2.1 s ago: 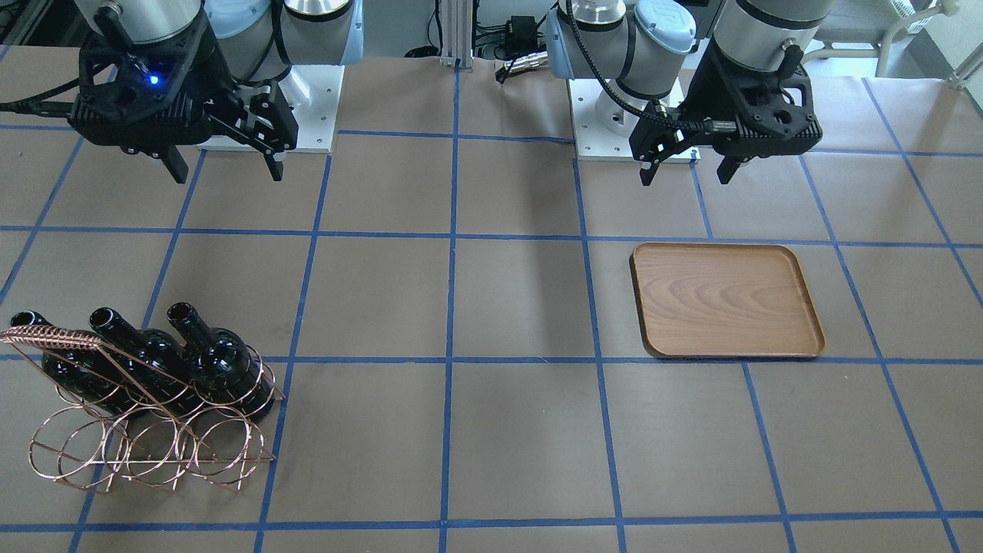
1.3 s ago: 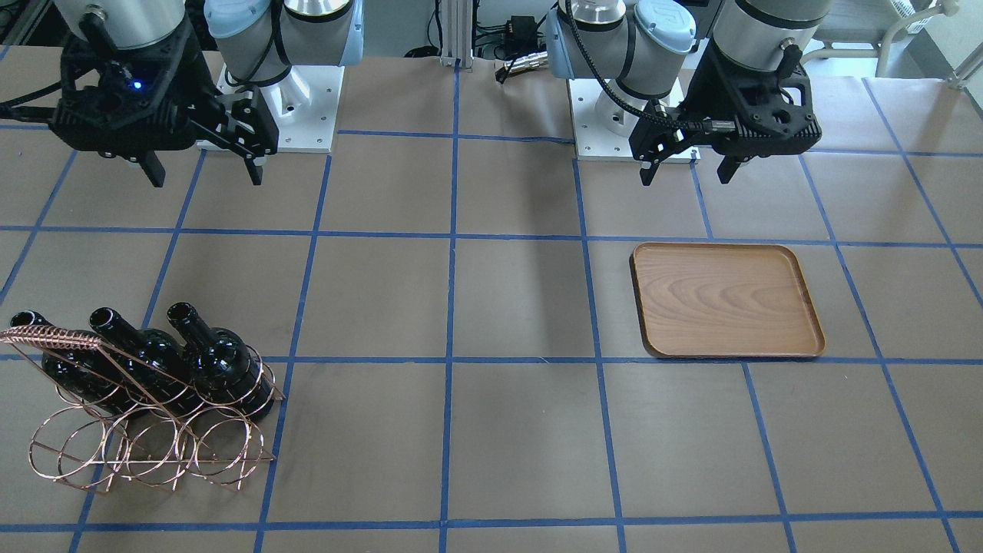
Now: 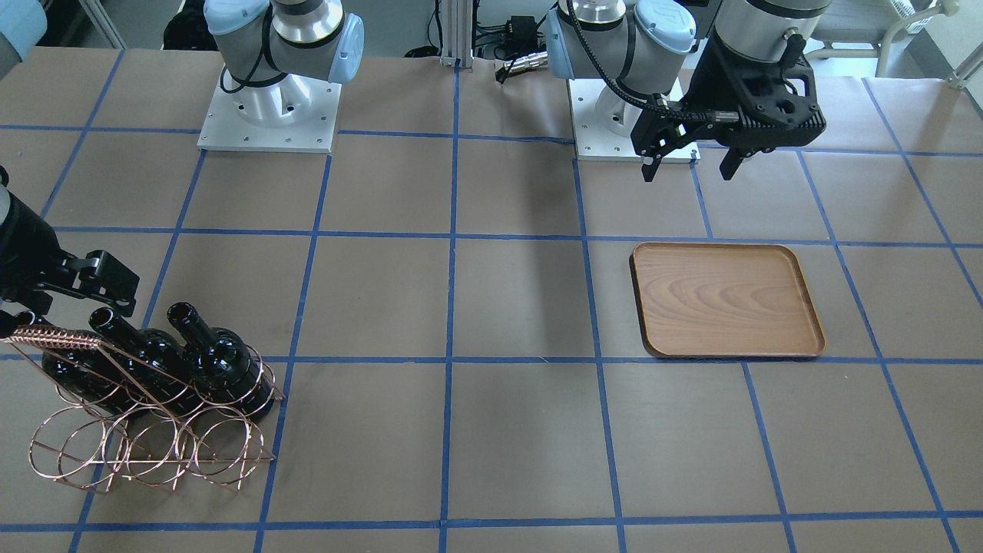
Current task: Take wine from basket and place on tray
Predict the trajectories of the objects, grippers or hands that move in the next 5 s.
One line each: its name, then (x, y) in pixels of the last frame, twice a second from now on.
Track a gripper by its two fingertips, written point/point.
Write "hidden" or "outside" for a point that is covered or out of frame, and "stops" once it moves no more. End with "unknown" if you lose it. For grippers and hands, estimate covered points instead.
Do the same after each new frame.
dark wine bottle: (154, 363) (154, 363) (154, 363) (154, 363) (153, 362) (151, 359) (149, 268) (153, 179) (324, 207) (440, 231) (461, 250)
robot's right gripper: (129, 309)/(50, 306) (139, 331)/(67, 329) (149, 332)/(90, 330) (146, 330)/(111, 329) (141, 331)/(116, 330) (136, 323)/(110, 323) (114, 211)/(84, 210) (165, 76)/(135, 73) (348, 117)/(322, 113) (469, 184)/(445, 179) (497, 220)/(476, 215)

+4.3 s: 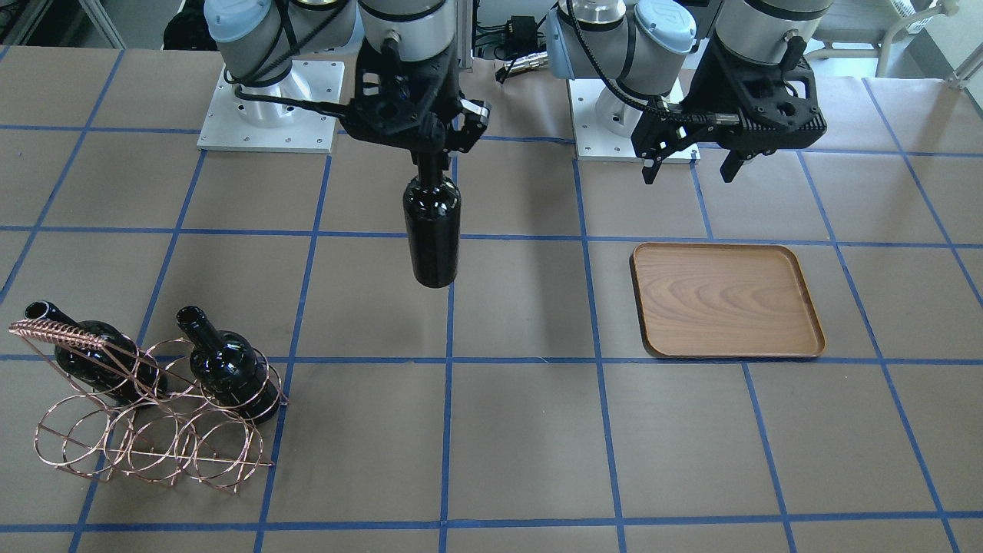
dark wine bottle: (433, 224) (453, 243) (474, 262) (484, 272) stops
robot's left gripper: (722, 177)/(650, 179) (722, 178)/(650, 181) (723, 178)/(651, 181) (723, 178)/(651, 180) (723, 177)/(651, 179) (711, 180)/(639, 181) (634, 177)/(560, 169) (565, 181)/(495, 165) (537, 217)/(470, 198) (528, 242)/(467, 225) (518, 246)/(462, 230)
robot's right gripper: (445, 164)/(421, 160) (491, 214)/(470, 209) (501, 222)/(480, 217) (501, 224)/(478, 219) (515, 227)/(451, 219) (364, 217)/(283, 220) (251, 179)/(164, 176) (251, 182)/(165, 181) (269, 181)/(185, 186) stops

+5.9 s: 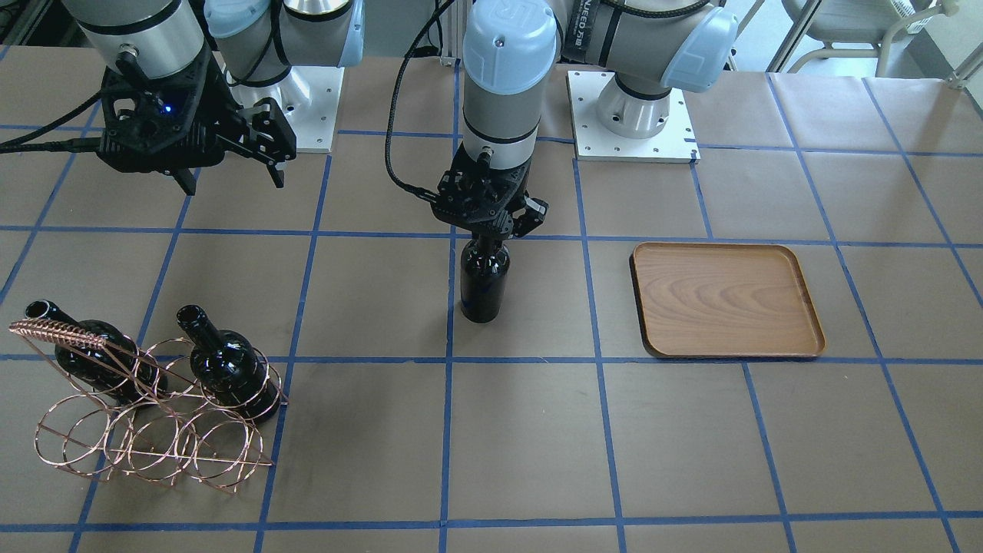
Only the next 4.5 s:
dark wine bottle: (484, 272) (489, 273) (589, 292) (670, 298) (719, 289) (753, 278) stops
robot's left gripper: (502, 244)/(473, 235) (502, 241)/(480, 234) (586, 256)/(562, 251) (740, 263)/(714, 259) (796, 254)/(773, 251) (796, 250)/(774, 246) (795, 247)/(772, 244) (836, 226)/(770, 218) (805, 197)/(734, 195) (712, 168)/(637, 163)

